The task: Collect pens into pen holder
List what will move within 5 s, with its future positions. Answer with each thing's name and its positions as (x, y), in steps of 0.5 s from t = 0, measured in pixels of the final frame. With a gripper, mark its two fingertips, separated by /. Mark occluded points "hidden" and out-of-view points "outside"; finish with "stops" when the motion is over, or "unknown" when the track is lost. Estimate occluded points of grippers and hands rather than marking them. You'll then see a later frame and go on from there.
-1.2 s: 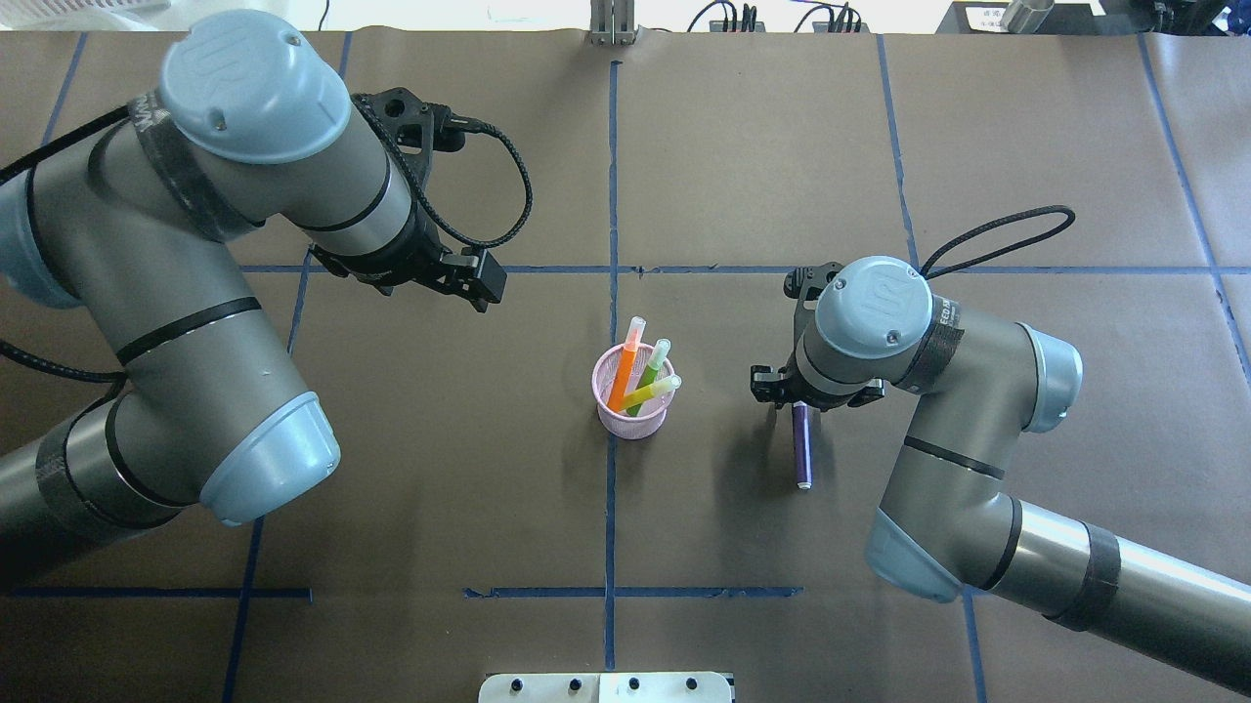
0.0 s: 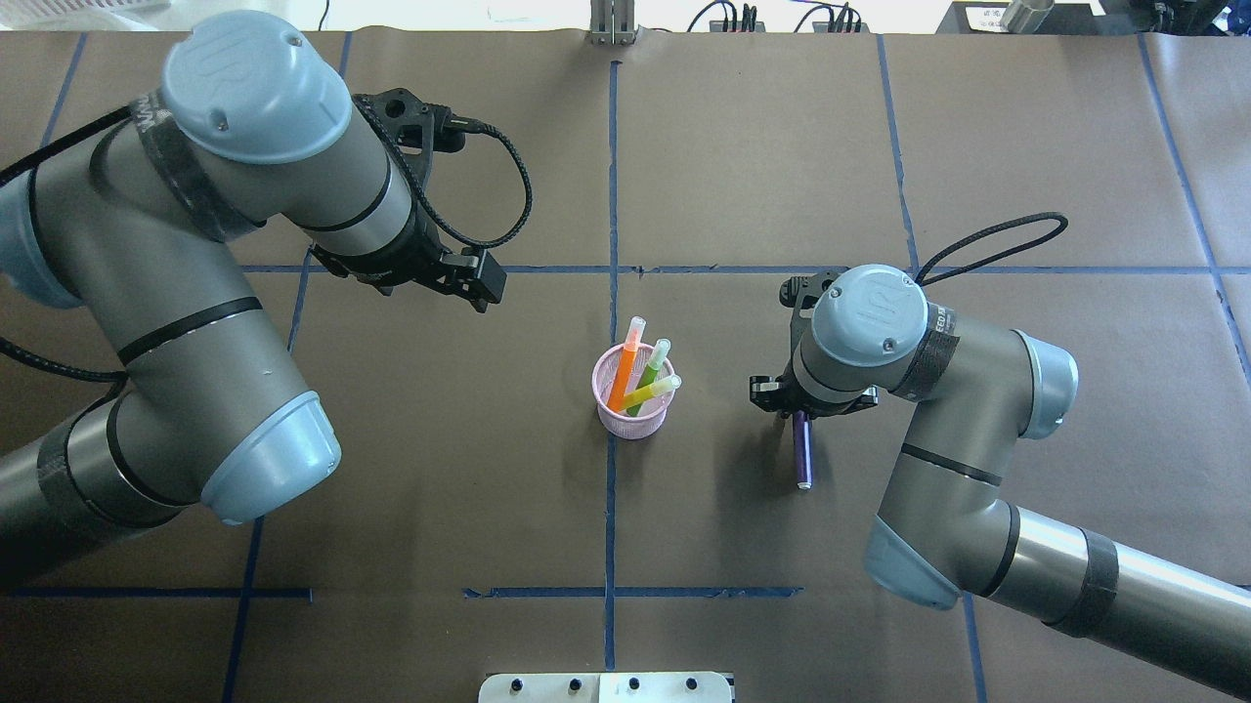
purple pen: (800, 430) (795, 431) (786, 426) (794, 401) (794, 397) (794, 393) (792, 387) (776, 371) (746, 329) hidden hidden
robot's left gripper: (394, 288)/(480, 303) (394, 288)/(480, 303) (394, 287)/(480, 303) (394, 288)/(480, 302) (394, 288)/(481, 301) (392, 289)/(480, 302) (388, 290)/(475, 304) (377, 298)/(465, 312) (369, 304)/(457, 318) (341, 317)/(427, 332) (305, 317)/(387, 338)
robot's right gripper: (784, 411)/(809, 411) (788, 414)/(803, 414) (779, 408)/(793, 409) (785, 379)/(800, 379) (785, 370)/(801, 371) (784, 368)/(799, 368) (783, 364)/(799, 364) (771, 351)/(787, 351) (738, 301)/(755, 301) (709, 263)/(726, 264) (670, 253)/(688, 255)

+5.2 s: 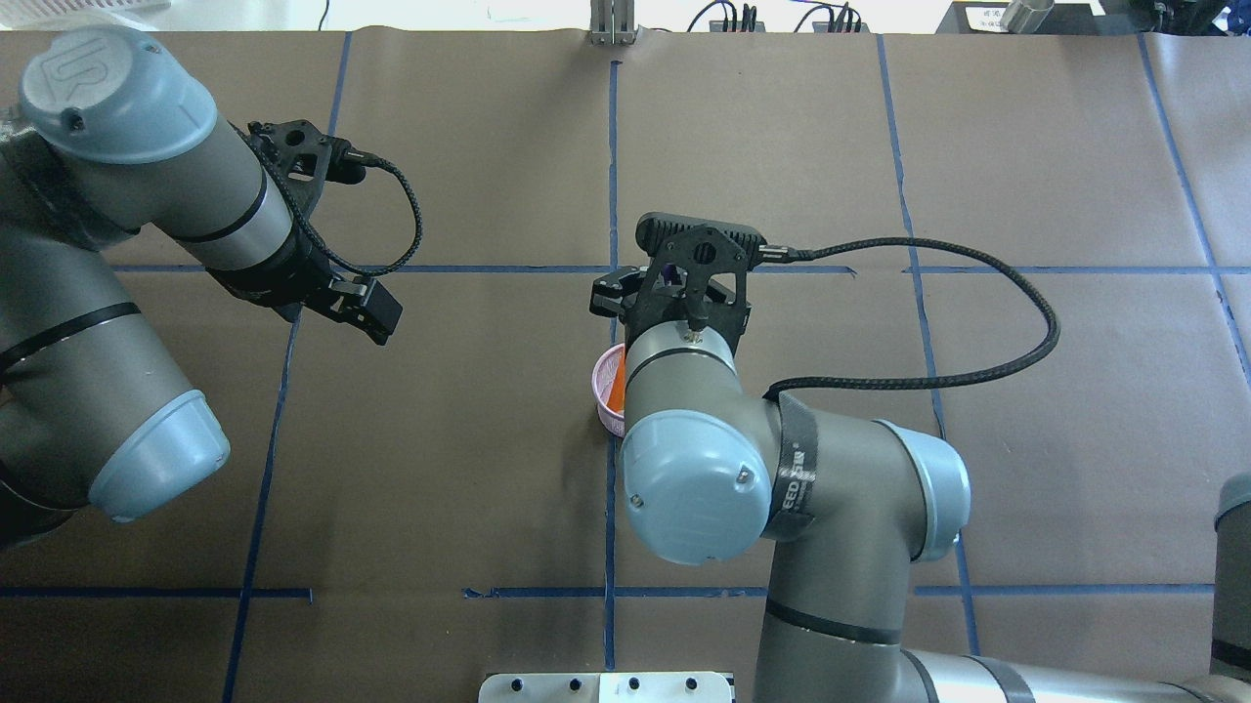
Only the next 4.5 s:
purple pen: hidden (653, 311) (639, 334) hidden hidden (637, 379) stops
robot's left gripper: (300, 315)/(382, 336) (299, 315)/(381, 336) (298, 315)/(380, 336) (299, 315)/(381, 336) (299, 316)/(381, 336) (284, 305)/(368, 323) (194, 265)/(278, 283) outside/(33, 226) outside outside
robot's right gripper: (657, 265)/(674, 268) (645, 291)/(661, 294) (633, 318)/(649, 320) (602, 327)/(662, 336) (609, 320)/(694, 335) (670, 318)/(757, 326) (802, 278)/(889, 271) (1033, 246)/(1112, 222) outside outside

